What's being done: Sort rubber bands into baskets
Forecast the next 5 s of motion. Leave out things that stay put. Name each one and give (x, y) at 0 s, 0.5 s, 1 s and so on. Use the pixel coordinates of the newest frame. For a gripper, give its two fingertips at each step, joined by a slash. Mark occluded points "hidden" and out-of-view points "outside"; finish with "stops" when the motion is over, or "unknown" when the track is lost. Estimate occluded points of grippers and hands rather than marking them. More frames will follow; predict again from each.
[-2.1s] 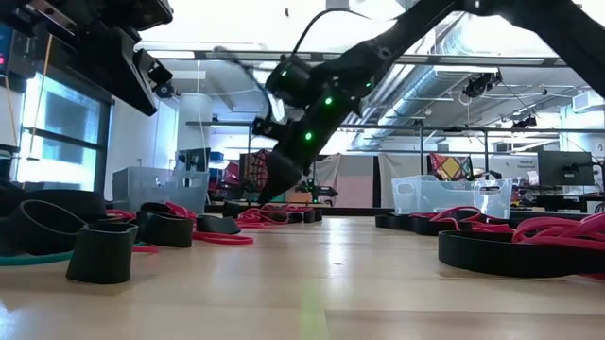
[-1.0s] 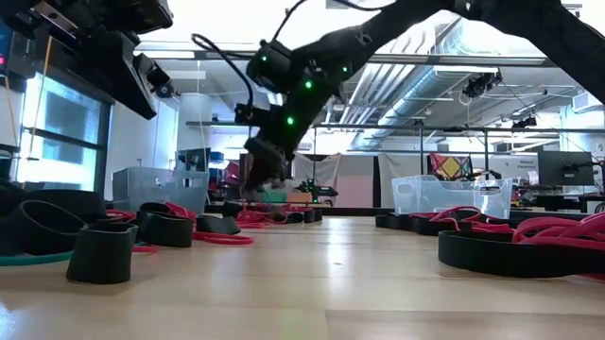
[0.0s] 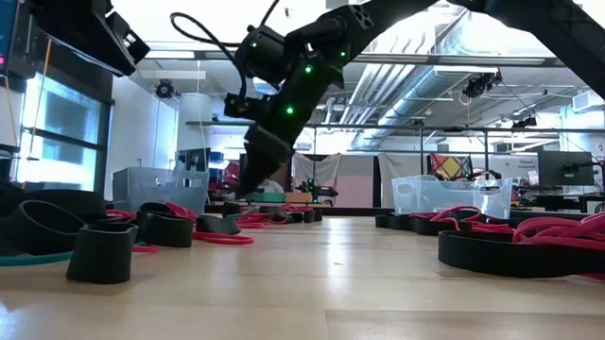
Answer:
robot's right gripper: (241, 193)/(244, 189) (242, 211)/(240, 204) (234, 217)/(233, 215) (235, 215)/(235, 215) (231, 185)/(231, 185) (237, 188)/(237, 183) (239, 202)/(236, 196) (237, 211)/(233, 205) (234, 221)/(231, 218) (231, 217)/(230, 217) (214, 182)/(214, 182)

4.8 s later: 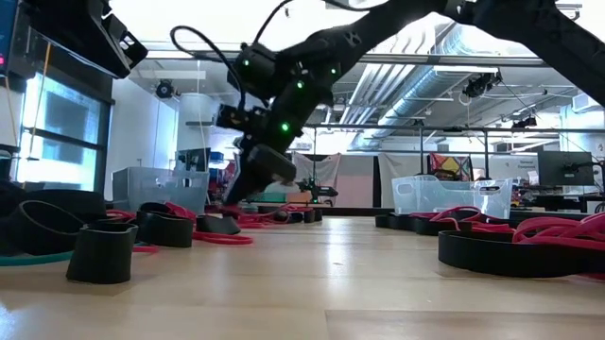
thin green rubber band: (236, 213) (223, 199) (213, 188) (202, 180) (182, 152) (183, 142) (184, 132) (174, 150) (172, 175) hidden hidden
robot's left gripper: (128, 74)/(128, 74) (157, 99)/(157, 99) (166, 130)/(158, 136) (162, 133)/(156, 135) (153, 98)/(145, 94) (137, 70)/(126, 63) stops
robot's right gripper: (224, 202)/(224, 202) (207, 170)/(207, 170) (201, 168)/(201, 167) (183, 151)/(183, 151) (167, 111)/(167, 111) (174, 72)/(174, 72) (180, 82)/(180, 82) (166, 109)/(166, 109) (171, 143)/(171, 143) (181, 164)/(181, 164) (178, 163)/(187, 163)

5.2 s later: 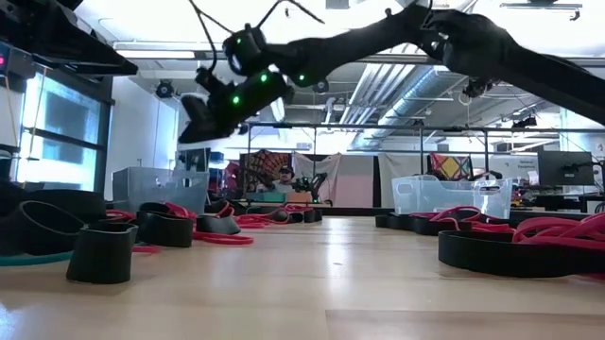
robot's left gripper: (137, 69)/(126, 62) (138, 69)/(126, 62) (137, 69)/(126, 62) (138, 70)/(128, 62) (150, 75)/(150, 73) stops
robot's right gripper: (184, 140)/(187, 140) (213, 149)/(213, 149) (216, 174)/(216, 174) (214, 175)/(214, 175) (204, 160)/(204, 160) (246, 156)/(246, 156) (261, 177)/(264, 177) (262, 201)/(267, 200) (264, 207)/(269, 206) (257, 194)/(257, 194) (256, 210)/(263, 207)

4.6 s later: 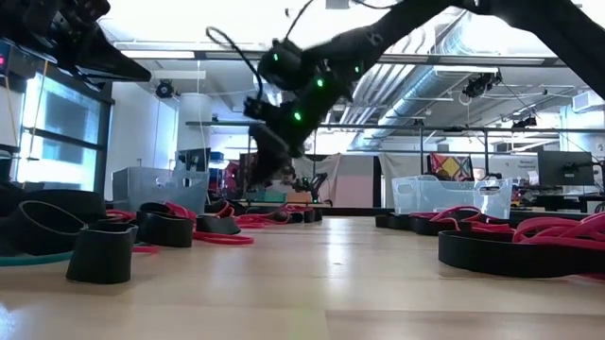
thin green rubber band: hidden hidden hidden hidden hidden hidden hidden (267, 209) (266, 210) (262, 204) (242, 172)
robot's left gripper: (152, 77)/(151, 77) (151, 77)/(151, 77) (151, 77)/(151, 77) (151, 76)/(151, 76) (151, 78)/(151, 78) (152, 86)/(152, 86) (153, 86)/(153, 86) (153, 86)/(153, 86) (153, 86)/(153, 86) (153, 86)/(153, 86) (161, 86)/(161, 84)
robot's right gripper: (250, 183)/(250, 183) (255, 212)/(264, 209) (259, 210)/(259, 210) (254, 198)/(260, 196) (256, 213)/(261, 210) (247, 193)/(247, 193) (253, 216)/(259, 213) (243, 197)/(244, 197) (247, 215)/(253, 212) (244, 211)/(245, 211) (230, 140)/(230, 140)

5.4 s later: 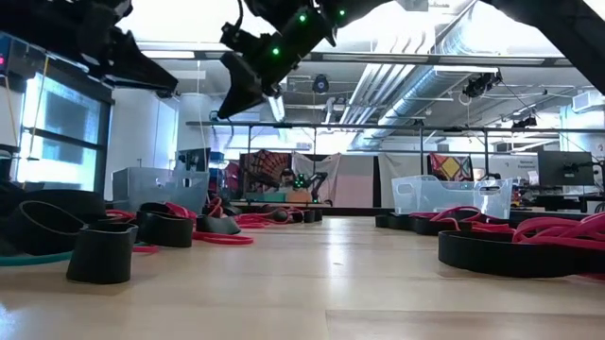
thin green rubber band: (222, 140) (210, 135) (198, 131) (182, 133) (174, 137) (170, 165) hidden hidden hidden hidden hidden
robot's left gripper: (177, 86)/(179, 83) (193, 94)/(197, 89) (197, 96)/(198, 95) (194, 90)/(194, 90) (180, 107)/(180, 107) (172, 152)/(172, 152) (183, 185)/(183, 185) (178, 198)/(178, 198) (174, 175)/(176, 175) (197, 163)/(201, 163) (201, 181)/(201, 181)
robot's right gripper: (219, 113)/(219, 113) (203, 95)/(203, 95) (198, 91)/(198, 91) (229, 121)/(234, 119) (236, 131)/(236, 131) (251, 143)/(251, 143) (303, 116)/(303, 116) (309, 114)/(309, 114) stops

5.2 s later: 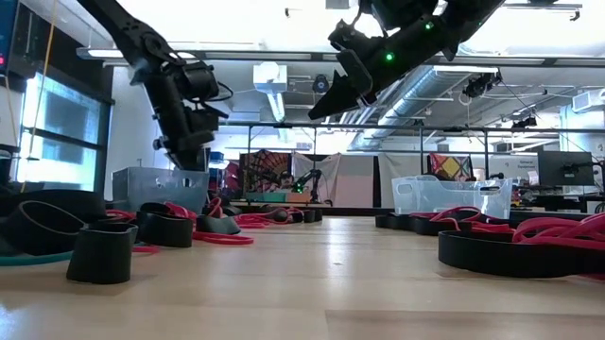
robot's left gripper: (194, 180)/(194, 180) (182, 187)/(182, 187) (167, 197)/(167, 197) (178, 199)/(178, 199) (152, 196)/(152, 196) (169, 174)/(169, 174) (171, 194)/(171, 194) (195, 190)/(195, 190) (202, 182)/(202, 182) (212, 138)/(212, 138) (239, 164)/(239, 164)
robot's right gripper: (310, 116)/(310, 116) (311, 117)/(311, 117) (311, 117)/(311, 117) (311, 117)/(311, 117) (311, 117)/(311, 117) (311, 118)/(311, 118) (312, 119)/(312, 119) (312, 120)/(312, 120) (315, 123)/(315, 123) (317, 126)/(317, 126) (325, 132)/(325, 132)

